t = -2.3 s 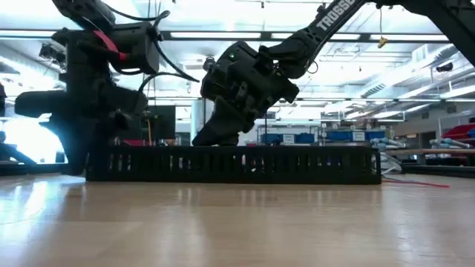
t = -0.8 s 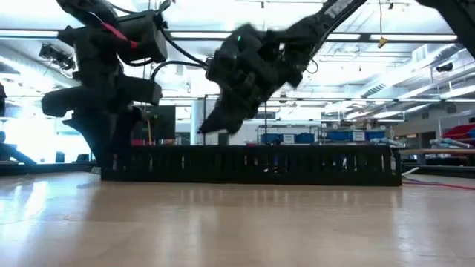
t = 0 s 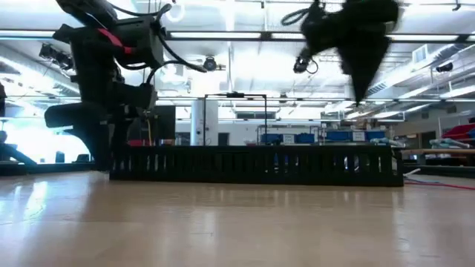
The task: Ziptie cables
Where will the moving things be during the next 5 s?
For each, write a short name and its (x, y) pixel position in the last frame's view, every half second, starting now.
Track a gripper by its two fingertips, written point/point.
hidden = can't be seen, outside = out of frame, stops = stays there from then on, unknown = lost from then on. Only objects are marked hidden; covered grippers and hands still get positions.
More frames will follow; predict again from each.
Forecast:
black slotted cable duct: (256, 165) (259, 165) (272, 165) (241, 165) (211, 164) (211, 164) (211, 164) (211, 164) (210, 164) (203, 164) (200, 164)
bundle of red, white and blue cables: (288, 174) (290, 174) (301, 174) (267, 173) (233, 172) (233, 172) (233, 172) (233, 172) (231, 172) (222, 172) (220, 172)
left gripper: (103, 171)/(117, 169) (105, 169)/(126, 166) (123, 156)/(153, 152) (139, 143)/(163, 144) (154, 130)/(172, 135) (177, 134)/(191, 136) (183, 134)/(192, 134) (184, 136)/(190, 136) (185, 143)/(189, 143) (186, 147)/(189, 146) (188, 147)/(192, 146)
right gripper: (357, 105)/(359, 105) (455, 154)/(460, 153) (442, 189)/(450, 189) (385, 169)/(391, 169) (328, 149)/(332, 149) (381, 136)/(385, 136) (372, 174)/(377, 174) (366, 177)/(371, 177) (361, 180)/(366, 180) (354, 181)/(358, 181) (352, 181)/(356, 181)

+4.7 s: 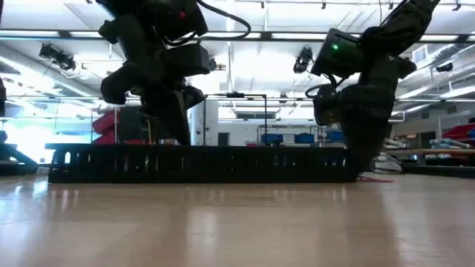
black slotted cable duct: (199, 164) (200, 164) (200, 164) (194, 164) (191, 164) (190, 164) (190, 164) (182, 164) (176, 164) (166, 165) (169, 165)
bundle of red, white and blue cables: (216, 172) (223, 172) (220, 172) (216, 172) (213, 172) (212, 172) (212, 172) (202, 172) (196, 172) (187, 172) (189, 172)
left gripper: (186, 147)/(190, 146) (189, 147)/(193, 146) (188, 147)/(191, 146) (187, 147)/(191, 146) (190, 147)/(194, 146) (191, 147)/(195, 146) (191, 147)/(195, 146) (189, 147)/(193, 146) (189, 147)/(193, 146) (187, 147)/(191, 146) (198, 146)/(203, 145)
right gripper: (350, 181)/(354, 181) (353, 181)/(358, 180) (356, 182)/(361, 182) (348, 180)/(352, 180) (344, 174)/(349, 174) (337, 169)/(341, 169) (332, 171)/(337, 171) (326, 171)/(331, 171) (324, 170)/(328, 170) (319, 173)/(323, 173) (320, 173)/(324, 173)

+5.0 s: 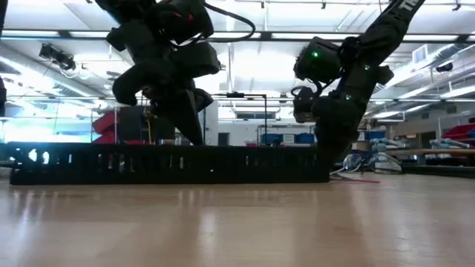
left gripper: (198, 146)/(203, 145) (187, 120)/(191, 118) (124, 113)/(127, 112) (48, 121)/(53, 120) (8, 152)/(15, 151) (24, 166)/(29, 165) (33, 169)/(38, 168) stops
right gripper: (320, 173)/(324, 173) (321, 169)/(326, 169) (339, 170)/(343, 170) (349, 172)/(353, 172) (346, 171)/(351, 171) (343, 170)/(348, 170) (338, 181)/(343, 181) (327, 182)/(331, 182) stops

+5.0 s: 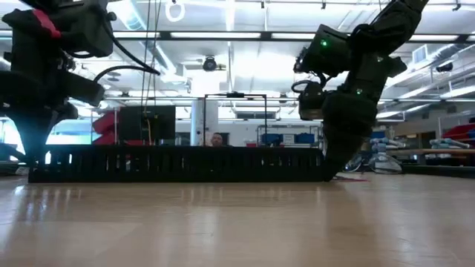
black slotted cable duct: (177, 164) (179, 164) (181, 164) (181, 164) (184, 163) (189, 164) (189, 164) (191, 164) (194, 164) stops
bundle of red, white and blue cables: (193, 171) (195, 171) (196, 171) (196, 171) (198, 171) (201, 171) (203, 171) (206, 171) (209, 171) stops
left gripper: (36, 170)/(41, 168) (38, 170)/(44, 168) (40, 170)/(45, 168) (41, 170)/(46, 168) (45, 170)/(50, 168) (48, 170)/(53, 168) stops
right gripper: (324, 181)/(328, 181) (324, 181)/(328, 181) (324, 180)/(328, 180) (324, 179)/(328, 179) (324, 177)/(329, 177) (322, 168)/(327, 168) (324, 159)/(328, 159) (323, 158)/(327, 158) (331, 159)/(335, 159) (338, 161)/(342, 160) (352, 151)/(352, 149)

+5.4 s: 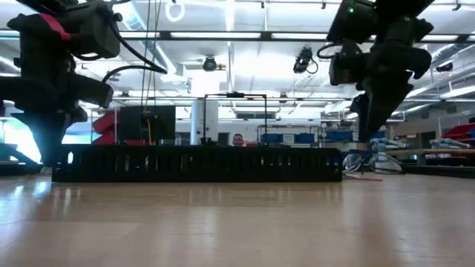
right gripper: (363, 142)/(360, 139) (356, 147)/(347, 144) (349, 152)/(334, 149) (345, 155)/(329, 151) (343, 157)/(328, 153) (341, 159)/(328, 154) (340, 159)/(328, 155) (338, 159)/(328, 155) (338, 159)/(328, 155) (339, 159)/(329, 155) (347, 162)/(334, 157)

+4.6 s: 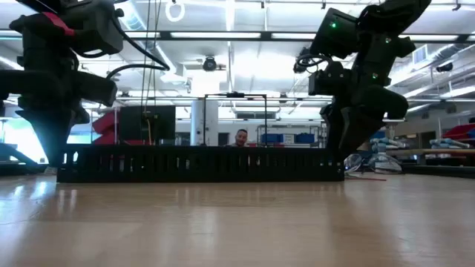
black slotted cable duct: (200, 164) (200, 164) (200, 164) (200, 164) (200, 164) (199, 164) (199, 164) (199, 164) (201, 164) (206, 163) (212, 163)
bundle of red, white and blue cables: (215, 171) (215, 171) (215, 171) (215, 171) (215, 171) (214, 171) (214, 171) (214, 171) (216, 171) (223, 171) (230, 171)
left gripper: (53, 168)/(59, 168) (53, 168)/(59, 168) (53, 168)/(59, 168) (53, 168)/(59, 168) (55, 168)/(61, 168) (54, 168)/(60, 168) (62, 131)/(68, 130) (68, 123)/(74, 121) (76, 153)/(82, 151) (95, 153)/(101, 151) (114, 154)/(120, 151)
right gripper: (339, 159)/(329, 155) (349, 163)/(335, 158) (351, 164)/(338, 159) (351, 164)/(345, 159) (348, 162)/(345, 158) (351, 165)/(348, 160) (369, 158)/(365, 155) (366, 154)/(362, 152) (336, 154)/(333, 151) (318, 146)/(315, 144) (299, 139)/(296, 136)

